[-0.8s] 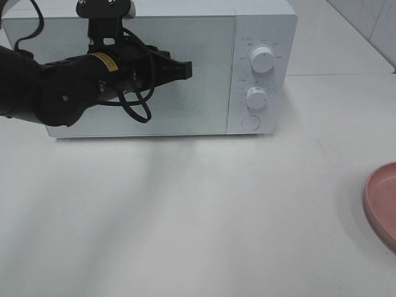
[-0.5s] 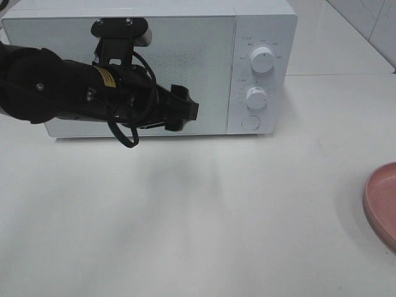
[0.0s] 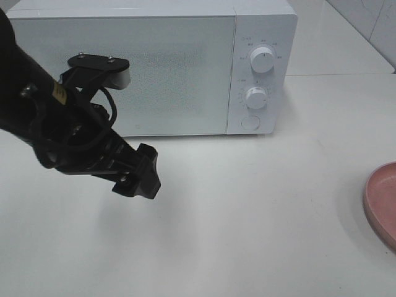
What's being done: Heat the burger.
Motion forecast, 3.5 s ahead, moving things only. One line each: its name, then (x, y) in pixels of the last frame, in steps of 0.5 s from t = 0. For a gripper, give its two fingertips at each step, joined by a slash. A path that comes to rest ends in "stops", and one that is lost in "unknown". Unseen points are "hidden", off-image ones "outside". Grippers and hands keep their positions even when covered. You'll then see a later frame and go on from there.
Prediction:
left gripper: (153, 196)/(156, 189) (74, 182)/(79, 175) outside outside outside outside outside outside

